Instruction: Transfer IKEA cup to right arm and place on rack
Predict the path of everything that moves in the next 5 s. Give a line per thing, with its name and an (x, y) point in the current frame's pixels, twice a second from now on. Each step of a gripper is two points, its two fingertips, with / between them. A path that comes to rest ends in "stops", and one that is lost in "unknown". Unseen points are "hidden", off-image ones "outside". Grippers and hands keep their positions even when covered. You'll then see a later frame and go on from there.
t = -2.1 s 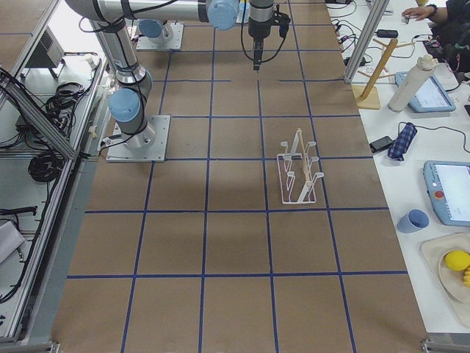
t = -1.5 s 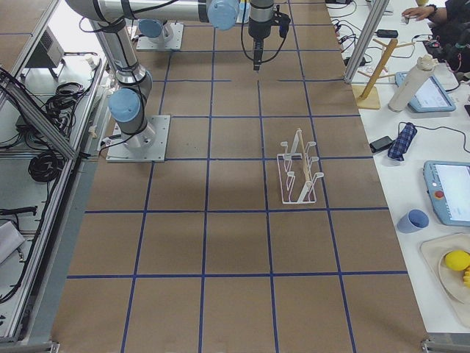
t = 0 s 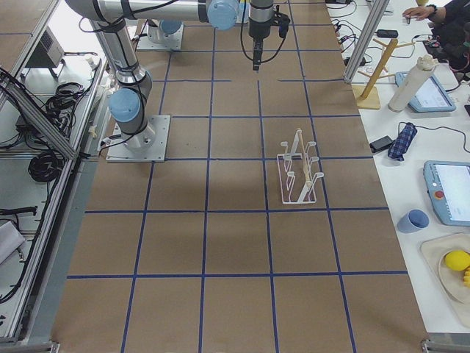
robot's left gripper: outside outside/(249, 5) (254, 1)/(248, 8) (252, 3)/(246, 9) (250, 6)/(246, 11) (248, 8)/(245, 12) (247, 8)/(247, 8) outside (253, 2)/(253, 2) (255, 15)/(255, 15) (255, 15)/(255, 15)
robot's right gripper: (257, 55)/(256, 70) (257, 55)/(256, 70) (257, 55)/(256, 70) (257, 55)/(256, 70) (257, 55)/(256, 70) (257, 55)/(256, 70) (257, 55)/(256, 70) (257, 55)/(257, 70) (253, 56)/(252, 72) (240, 59)/(234, 77) (231, 53)/(220, 72)

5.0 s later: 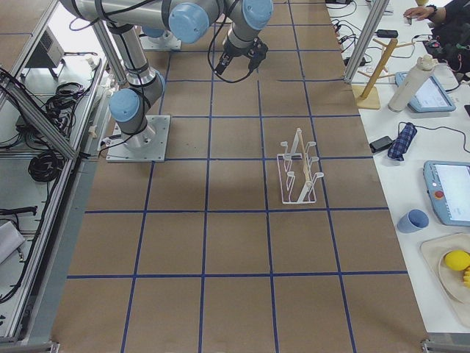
robot's left gripper: (255, 15)/(255, 14) (249, 12)/(249, 12) (240, 9)/(240, 8) (236, 11)/(236, 10) (238, 17)/(238, 17) (238, 21)/(239, 20) (240, 22)/(240, 21) (241, 23)/(241, 23) (241, 24)/(241, 23) (241, 25)/(241, 23) (241, 30)/(242, 13)
robot's right gripper: (230, 52)/(219, 71) (224, 33)/(208, 51) (234, 33)/(211, 43) (239, 35)/(215, 40) (240, 26)/(217, 29) (248, 22)/(225, 25) (248, 20)/(225, 23) (251, 16)/(228, 20) (251, 15)/(230, 19) (249, 14)/(233, 17) (251, 14)/(235, 18)

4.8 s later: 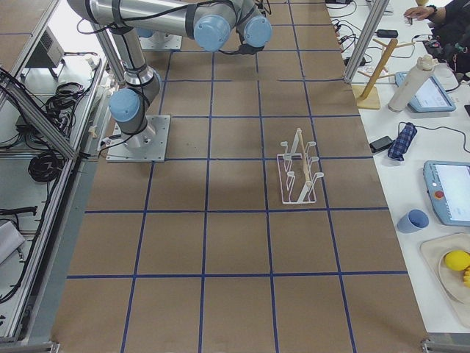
light blue cup: hidden hidden (242, 43) (248, 62) (255, 88) (263, 110) (272, 119) (280, 128) (286, 134) (288, 138) (289, 142)
robot's left gripper: (240, 27)/(241, 20) (245, 28)/(248, 5) (257, 31)/(260, 13) (262, 39)/(266, 30) (264, 29)/(268, 30) (261, 5)/(263, 13) outside outside stops
robot's right gripper: (249, 14)/(233, 17) (253, 15)/(237, 19) (254, 31)/(239, 39) (255, 58)/(242, 67) (258, 82)/(250, 93) (269, 101)/(264, 112) (278, 109)/(276, 120) (283, 117)/(283, 128) (288, 122)/(288, 133) (289, 127)/(289, 138) (290, 131)/(291, 143)

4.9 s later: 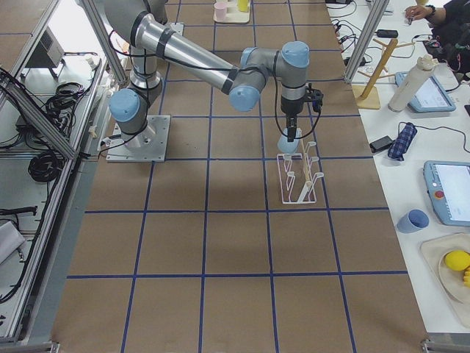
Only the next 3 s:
light blue cup: (289, 141) (287, 145) (284, 149) stops
robot's right gripper: (290, 130)/(290, 142) (291, 123)/(291, 139) (278, 99)/(278, 115) (264, 69)/(265, 84) (253, 51)/(254, 66) stops

